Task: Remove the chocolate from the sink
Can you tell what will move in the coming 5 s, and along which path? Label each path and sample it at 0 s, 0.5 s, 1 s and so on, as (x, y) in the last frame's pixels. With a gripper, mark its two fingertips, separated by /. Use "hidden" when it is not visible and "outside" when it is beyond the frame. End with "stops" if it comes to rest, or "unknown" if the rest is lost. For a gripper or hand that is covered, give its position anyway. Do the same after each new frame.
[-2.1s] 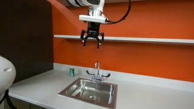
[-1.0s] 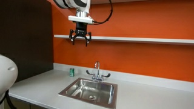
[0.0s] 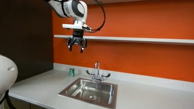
gripper: (82, 53)/(71, 52) (82, 57)/(72, 55) (83, 63)/(74, 61) (83, 68)/(75, 66) (83, 75)/(75, 73) (85, 80)/(77, 78) (87, 85)/(79, 82) (88, 89)/(81, 86) (89, 91)/(82, 88) (90, 94)/(83, 91) (91, 96)/(84, 93)

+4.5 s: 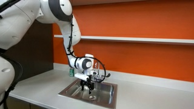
gripper: (90, 94)/(83, 91) (91, 96)/(84, 93) (92, 96)/(84, 93) (90, 96)/(83, 93) (89, 96)/(82, 93) (89, 98)/(82, 95) (89, 99)/(82, 96) (88, 99)/(82, 96) (88, 99)/(82, 96) (87, 100)/(82, 96) (86, 101)/(82, 96)

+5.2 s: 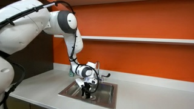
purple chocolate bar: hidden hidden hidden hidden hidden hidden hidden (89, 101) (89, 100) (90, 98) (90, 94)
gripper: (87, 101)/(83, 96) (87, 102)/(84, 97) (88, 103)/(85, 97) (88, 103)/(86, 98) (88, 104)/(86, 98) (88, 104)/(86, 99) (88, 105)/(86, 101) (88, 103)/(87, 101) (88, 103)/(87, 101) (90, 100)/(89, 98) (92, 95)/(90, 94)

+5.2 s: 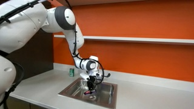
purple chocolate bar: (90, 92) (87, 89) (81, 85) (76, 81) (70, 78) (65, 79) (62, 81) (60, 83) (59, 85) stops
gripper: (91, 94)/(90, 92) (89, 90)/(87, 89) (84, 85)/(81, 85) (79, 80)/(76, 80) (72, 78)/(69, 78) (67, 78)/(64, 79) (63, 80)/(60, 81) (62, 83)/(59, 83) (61, 84)/(58, 84) (61, 85)/(58, 86) (64, 84)/(57, 85)

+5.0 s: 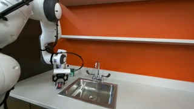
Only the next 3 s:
gripper: (64, 84)/(57, 85) (68, 82)/(59, 83) (73, 81)/(64, 82) (77, 86)/(67, 86) (79, 90)/(69, 89) (81, 92)/(72, 90) (81, 92)/(72, 90)

